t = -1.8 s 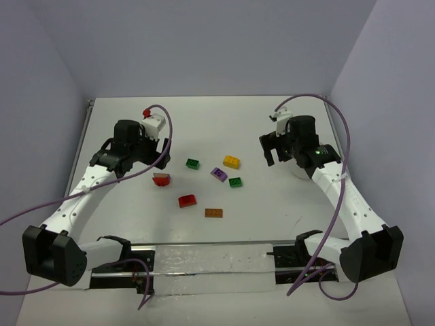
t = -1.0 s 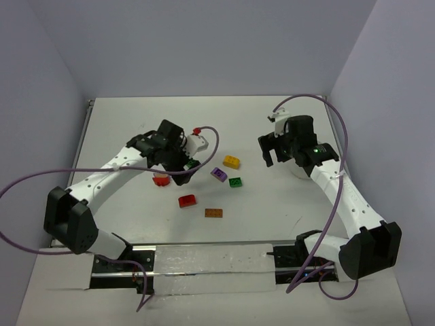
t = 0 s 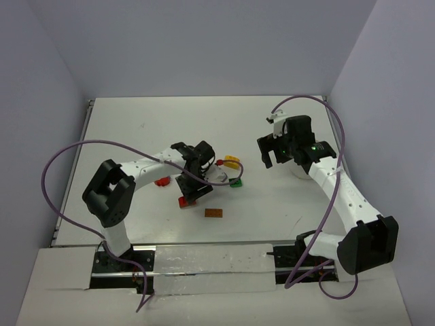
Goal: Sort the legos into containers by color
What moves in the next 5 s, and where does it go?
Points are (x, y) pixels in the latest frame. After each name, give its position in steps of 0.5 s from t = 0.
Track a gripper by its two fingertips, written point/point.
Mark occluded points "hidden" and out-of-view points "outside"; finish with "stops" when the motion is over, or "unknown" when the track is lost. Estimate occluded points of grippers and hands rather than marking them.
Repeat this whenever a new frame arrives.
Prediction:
red rectangular lego brick: (187, 200) (187, 201) (186, 201) (191, 185) (195, 166) (198, 174) (201, 180) (201, 180) (202, 180) (195, 175) (189, 168)
thin brown lego plate: hidden (188, 204) (187, 203) (193, 187) (197, 167) (202, 175) (205, 181) (206, 182) (206, 182) (207, 184) (227, 175)
robot's left gripper: (184, 192)/(190, 204) (186, 197)/(190, 205) (185, 197)/(189, 205) (187, 195)/(191, 202) (194, 165)/(196, 172) (201, 178)/(201, 185) (202, 177)/(202, 184) (203, 178)/(202, 185) (203, 178)/(202, 184) (198, 174)/(197, 181) (190, 166)/(190, 172)
robot's right gripper: (263, 159)/(283, 149) (263, 159)/(283, 150) (263, 159)/(283, 150) (261, 160)/(281, 151) (242, 150)/(254, 136) (222, 169)/(226, 153) (211, 181)/(212, 165) (204, 184)/(204, 170) (204, 182)/(204, 175) (204, 181)/(204, 173) (221, 184)/(222, 177)

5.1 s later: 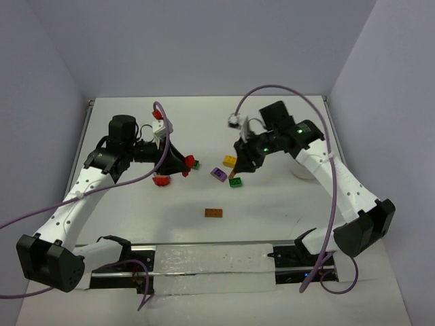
red rectangular lego brick: (188, 166) (183, 149) (183, 148) (183, 147) (184, 147) (188, 153) (198, 166) (205, 179) stops
thin brown lego plate: (234, 171) (295, 153) (308, 153) (309, 156) (307, 161) (305, 164) hidden hidden hidden hidden hidden
robot's left gripper: (188, 162)/(190, 168) (181, 146)/(186, 150) (181, 145)/(186, 149) (181, 145)/(186, 149) (181, 145)/(186, 148) (182, 145)/(187, 149) (200, 164)/(201, 170) (206, 175)/(205, 182) stops
robot's right gripper: (235, 170)/(238, 164) (298, 151)/(307, 150) (309, 152)/(318, 154) (307, 152)/(315, 155) (305, 157)/(313, 160) (299, 156)/(316, 161) (253, 147)/(265, 139) (222, 170)/(225, 159) (211, 178)/(213, 167) (208, 178)/(210, 169) (207, 177)/(208, 171)

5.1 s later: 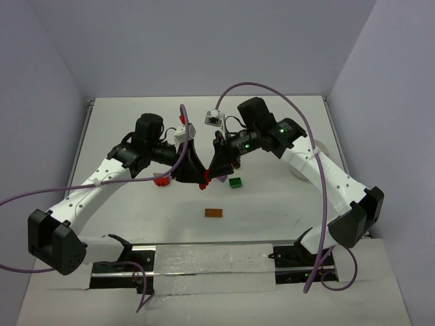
red rectangular lego brick: (205, 179) (213, 175) (253, 158) (292, 141) (300, 139) (299, 142) (298, 148) stops
robot's left gripper: (209, 175)/(207, 181) (206, 166)/(205, 183) (182, 154)/(186, 170) (181, 159)/(185, 174) (181, 160)/(185, 175) (181, 161)/(186, 175) (181, 161)/(186, 174) (157, 144)/(167, 153) (141, 139)/(154, 144) stops
robot's right gripper: (207, 176)/(208, 171) (212, 173)/(214, 168) (270, 144)/(276, 139) (293, 138)/(299, 133) (296, 138)/(302, 132) (295, 140)/(301, 134) (290, 135)/(300, 125) (230, 196)/(233, 184) (200, 219)/(202, 206) (205, 218)/(207, 207) (208, 216)/(209, 209)

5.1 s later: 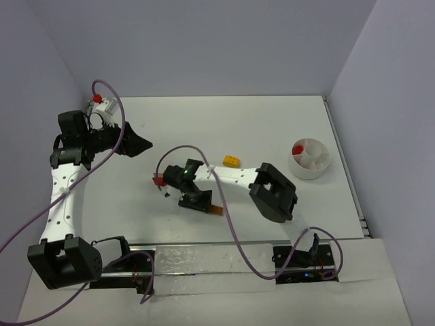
robot's left gripper: (138, 138)/(152, 143) (138, 130)/(152, 136) (141, 128)/(155, 134) (139, 128)/(155, 134) (139, 128)/(155, 134) (140, 128)/(155, 135) (139, 129)/(155, 135) (141, 143)/(155, 154) (149, 161)/(154, 178) (160, 168)/(159, 186) (161, 173)/(160, 188)
robot's right gripper: (207, 211)/(209, 204) (256, 150)/(264, 147) (302, 143)/(310, 146) (307, 144)/(315, 147) (305, 148)/(313, 150) (305, 150)/(313, 153) (302, 149)/(316, 153) (279, 136)/(305, 138) (245, 158)/(264, 152) (245, 158)/(263, 154) (243, 159)/(260, 155)

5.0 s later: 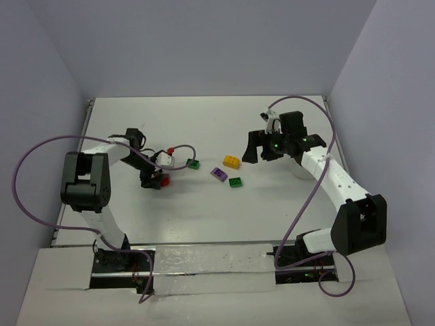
red rounded lego brick: (162, 181) (175, 168) (197, 154) (211, 155) (211, 155) (213, 154) (217, 156) (221, 166) (216, 174) (215, 175) (213, 178)
purple and orange lego piece: (162, 176) (174, 163) (188, 149) hidden hidden hidden (214, 151) (217, 161) (211, 171) (209, 173) (207, 176)
robot's left gripper: (162, 173)/(160, 189) (164, 169)/(165, 178) (192, 151)/(197, 160) (204, 153)/(210, 162) (205, 151)/(211, 160) (206, 150)/(211, 159) (187, 143)/(195, 164) (196, 152)/(196, 167) (205, 159)/(203, 175) (210, 161)/(208, 177) (212, 166)/(211, 180)
robot's right gripper: (243, 159)/(260, 155) (239, 155)/(255, 155) (223, 148)/(236, 150) (211, 149)/(222, 151) (209, 151)/(217, 153) (208, 152)/(212, 154) (219, 155)/(222, 154) (221, 172)/(222, 165) (216, 179)/(217, 171) (214, 181)/(214, 172) (213, 183)/(213, 175)

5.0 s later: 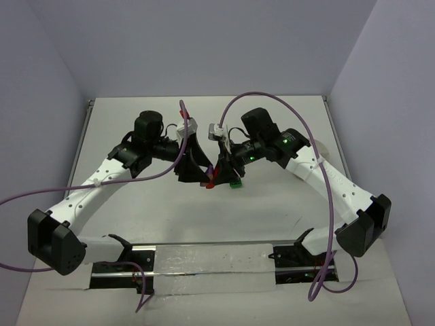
red rounded lego brick: (213, 178) (214, 178) (226, 170) (264, 145) (295, 139) (302, 141) (302, 140) (302, 142) (300, 146) (300, 146) hidden
purple and orange lego piece: (207, 176) (205, 175) (198, 168) (188, 158) (187, 158) (187, 158) (188, 157) (189, 156) (190, 154) (194, 159) (190, 150)
robot's left gripper: (212, 166)/(211, 180) (212, 173)/(211, 178) (198, 159)/(199, 164) (192, 153)/(193, 158) (190, 154)/(192, 159) (190, 154)/(192, 159) (191, 153)/(192, 158) (191, 152)/(193, 157) (192, 150)/(194, 155) (197, 156)/(198, 159) (190, 142)/(191, 143)
robot's right gripper: (213, 183)/(213, 175) (213, 183)/(213, 175) (222, 181)/(222, 174) (269, 138)/(274, 132) (295, 139)/(301, 134) (298, 140)/(304, 135) (299, 140)/(305, 134) (298, 143)/(307, 134) (289, 131)/(304, 117) (235, 143)/(239, 133) (215, 140)/(217, 137)

